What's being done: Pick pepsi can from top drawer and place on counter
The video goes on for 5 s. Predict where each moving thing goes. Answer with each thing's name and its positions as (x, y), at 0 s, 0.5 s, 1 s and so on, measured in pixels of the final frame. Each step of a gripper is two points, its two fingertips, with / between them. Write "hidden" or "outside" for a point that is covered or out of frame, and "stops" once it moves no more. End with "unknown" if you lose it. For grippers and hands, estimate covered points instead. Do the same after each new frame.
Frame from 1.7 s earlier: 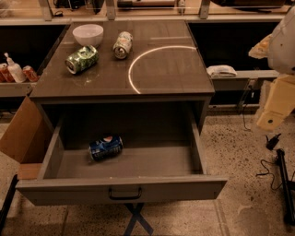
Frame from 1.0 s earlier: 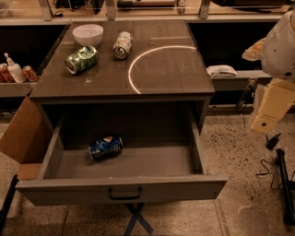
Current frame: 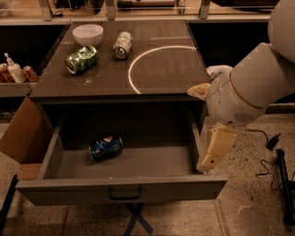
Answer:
robot gripper with yellow fingers: (201, 170)/(188, 93) (188, 170)/(175, 94) (169, 169)/(159, 94) (146, 168)/(140, 92) (124, 166)/(121, 91) (123, 183)/(121, 111) (122, 190)/(122, 123) (122, 189)/(124, 126) (123, 180)/(128, 121) (123, 171)/(131, 117) (121, 165)/(130, 112)

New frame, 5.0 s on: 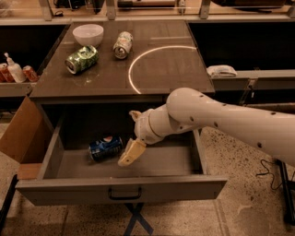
blue pepsi can: (106, 148) (106, 148) (106, 148) (106, 148) (106, 148) (106, 148) (103, 150) (101, 152) (101, 153) (103, 150) (109, 144)
robot gripper with yellow fingers: (121, 165)/(130, 112) (115, 163)/(124, 113) (109, 164)/(116, 115) (103, 166)/(110, 118) (101, 168)/(108, 121) (100, 166)/(106, 126) (99, 162)/(103, 134) (98, 159)/(100, 141) (98, 160)/(100, 142) (100, 158)/(102, 138) (106, 153)/(109, 133)

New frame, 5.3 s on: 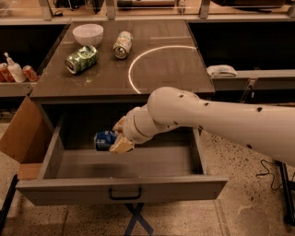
blue pepsi can: (114, 141) (116, 135) (118, 125) (121, 112) (123, 99) (129, 80) (136, 67) (143, 64) (147, 62) (150, 61) (153, 61)
robot gripper with yellow fingers: (111, 150)/(113, 129) (113, 146)/(115, 123) (115, 136)/(117, 112) (117, 123)/(119, 98) (119, 111)/(121, 84) (125, 92)/(127, 65) (130, 77)/(134, 53) (137, 72)/(143, 49) (141, 70)/(148, 48) (145, 69)/(152, 49) (148, 68)/(155, 49)

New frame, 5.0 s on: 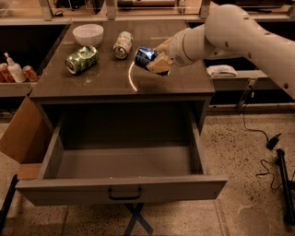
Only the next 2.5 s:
blue pepsi can: (153, 61) (151, 62) (150, 64) stops
robot gripper with yellow fingers: (148, 68)/(155, 49) (148, 72)/(161, 44) (148, 77)/(167, 39) (147, 80)/(170, 36) (152, 83)/(176, 36) (156, 85)/(182, 36)

